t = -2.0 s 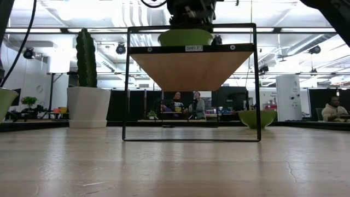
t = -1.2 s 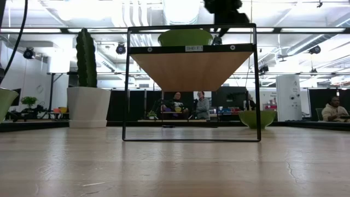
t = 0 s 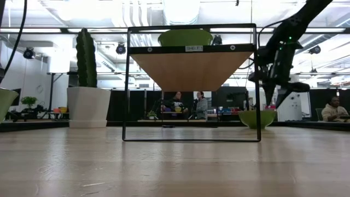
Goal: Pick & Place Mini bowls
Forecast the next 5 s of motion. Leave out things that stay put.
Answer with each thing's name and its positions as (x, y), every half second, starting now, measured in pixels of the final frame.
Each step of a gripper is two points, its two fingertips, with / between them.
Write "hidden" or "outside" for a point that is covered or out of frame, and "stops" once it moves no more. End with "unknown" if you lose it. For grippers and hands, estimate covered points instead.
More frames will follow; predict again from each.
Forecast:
green mini bowl: (257, 119) (257, 119) (252, 113) (232, 60) (211, 8) (198, 14) (184, 20) (185, 29) (187, 36) stops
robot's left gripper: outside outside outside outside outside outside outside outside outside (121, 6)/outside (82, 22)/(80, 13)
robot's right gripper: (267, 106)/(273, 108) (263, 114)/(269, 116) (263, 108)/(263, 108) (256, 57)/(256, 57) (222, 20)/(223, 20) (203, 19)/(203, 19) (198, 36)/(198, 36) (198, 42)/(198, 42) (198, 39)/(203, 46) (193, 19)/(200, 30) (193, 1)/(200, 14)

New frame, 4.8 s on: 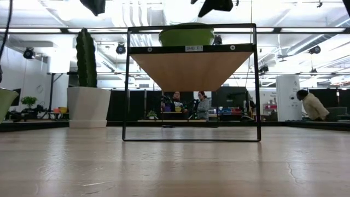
green mini bowl: (0, 108) (0, 108) (0, 108) (0, 108) (0, 107) (9, 73) hidden hidden (185, 15) (187, 23) (189, 30)
robot's left gripper: (96, 13)/(93, 5) (52, 39)/(49, 29) (16, 57)/(12, 43) outside outside outside outside outside (168, 29)/(168, 29) (170, 40)/(172, 38) (177, 20)/(179, 18)
robot's right gripper: (193, 6)/(200, 18) outside/(198, 12) outside/(198, 10) outside/(201, 11) outside/(212, 12) outside/(215, 5) outside/(220, 4) outside outside outside outside/(242, 4)

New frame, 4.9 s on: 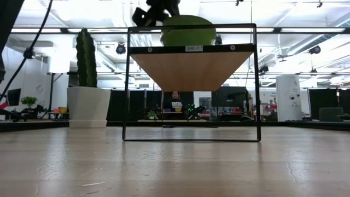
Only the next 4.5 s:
robot's left gripper: (175, 29)/(178, 25) outside outside (93, 26)/(93, 26) (85, 43)/(85, 43) (87, 47)/(87, 47) stops
robot's right gripper: outside/(239, 1) outside (258, 14)/(258, 14) (263, 38)/(263, 38) (271, 47)/(271, 47) (269, 52)/(269, 52) stops

